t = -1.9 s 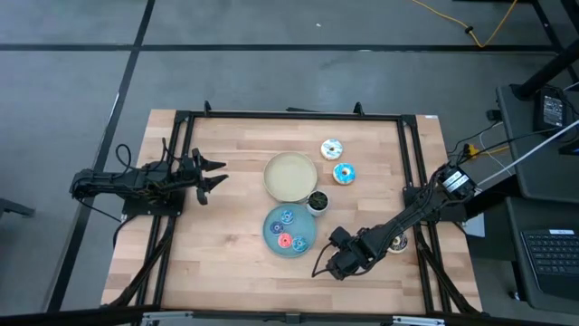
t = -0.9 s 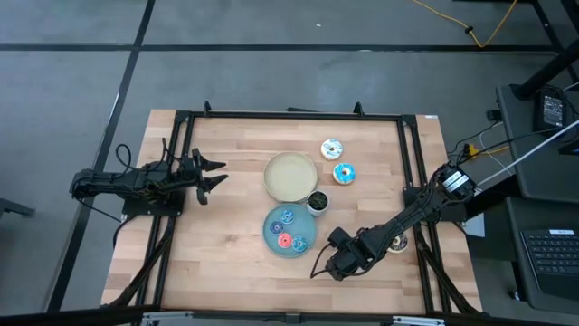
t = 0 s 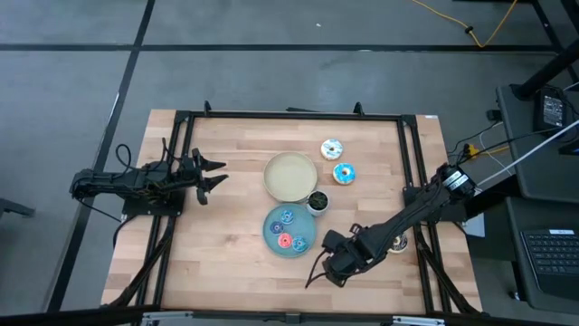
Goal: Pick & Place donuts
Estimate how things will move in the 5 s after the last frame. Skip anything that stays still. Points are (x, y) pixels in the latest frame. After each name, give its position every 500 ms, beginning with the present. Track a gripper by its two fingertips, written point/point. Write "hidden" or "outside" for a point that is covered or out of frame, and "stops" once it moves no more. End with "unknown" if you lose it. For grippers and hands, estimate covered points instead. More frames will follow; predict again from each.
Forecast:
robot's right gripper: (339, 258)/(340, 256) (331, 254)/(333, 251) (325, 237)/(326, 234) (322, 226)/(323, 223) (321, 221)/(321, 218) (305, 221)/(304, 218) (296, 224)/(296, 221) (296, 226)/(296, 223) (299, 224)/(298, 221) stops

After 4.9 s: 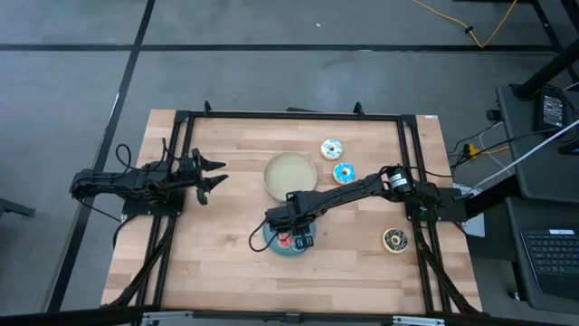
robot's right gripper: (298, 227)/(296, 220) (297, 222)/(296, 214) (295, 229)/(296, 222) (289, 230)/(289, 229) (288, 233)/(288, 233) (288, 237)/(288, 237) (287, 235)/(287, 235) (285, 223)/(285, 223) (277, 216)/(277, 216) (285, 226)/(285, 226) (288, 232)/(288, 232)

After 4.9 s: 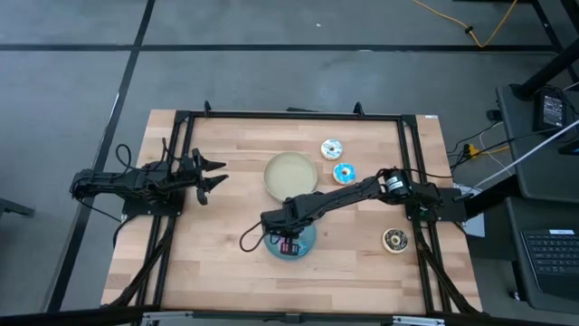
robot's right gripper: (287, 232)/(287, 232) (287, 233)/(287, 232) (290, 231)/(290, 230) (296, 228)/(296, 228) (294, 229)/(294, 229) (288, 223)/(288, 223) (286, 211)/(286, 211) (308, 203)/(309, 199) (342, 211)/(347, 202) (368, 216)/(373, 208) (380, 218)/(385, 210)

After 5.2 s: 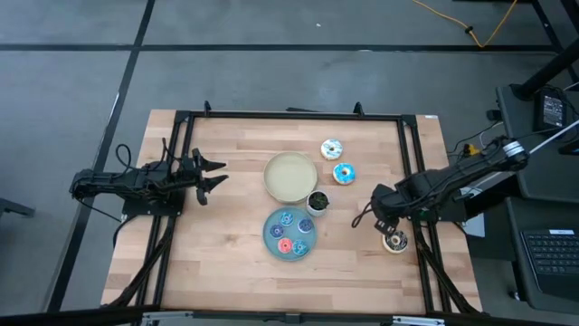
chocolate sprinkled donut: (394, 241) (394, 241) (394, 241) (394, 241) (394, 241) (394, 241) (394, 241) (394, 241) (391, 243) (387, 247) (383, 251)
robot's right gripper: (384, 220)/(390, 212) (394, 226)/(400, 219) (398, 231)/(399, 221) (397, 233)/(397, 223) (397, 234)/(397, 225) (395, 236)/(394, 227) (394, 236)/(393, 228) (393, 234)/(393, 231) (390, 237)/(390, 234) (390, 240)/(390, 237) (385, 244)/(386, 241)

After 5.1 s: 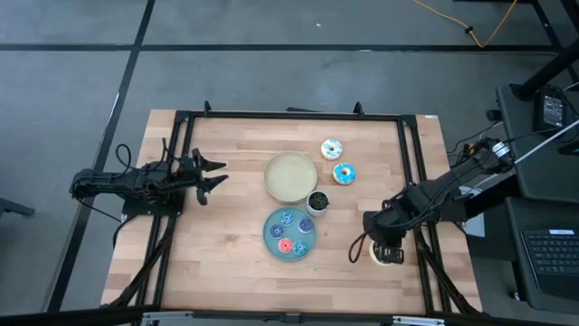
chocolate sprinkled donut: (382, 252) (379, 254) (365, 254) (348, 249) (331, 244) (311, 229) (290, 212) (269, 195) (271, 164) (278, 157) (279, 146)
robot's right gripper: (384, 245)/(384, 242) (382, 247)/(383, 244) (370, 247)/(371, 245) (355, 240)/(356, 239) (336, 238)/(337, 237) (314, 239)/(316, 238) (297, 216)/(298, 215) (274, 190)/(275, 189) (275, 159)/(276, 157) (281, 148)/(281, 146) (282, 137)/(282, 134)

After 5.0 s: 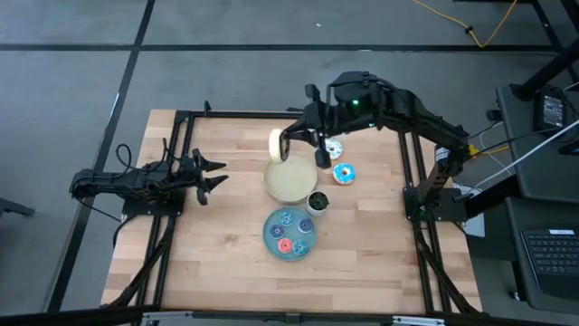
chocolate sprinkled donut: (279, 146) (268, 152) (275, 163) (283, 173) (288, 181) (290, 185) stops
robot's right gripper: (282, 137)/(282, 134) (269, 145)/(269, 142) (274, 156)/(274, 154) (282, 168)/(281, 166) (286, 176)/(286, 174) (291, 180)/(291, 179) (291, 182)/(291, 180) (292, 183)/(291, 178) (290, 184)/(289, 174) (288, 181)/(290, 167) (278, 163)/(288, 152)

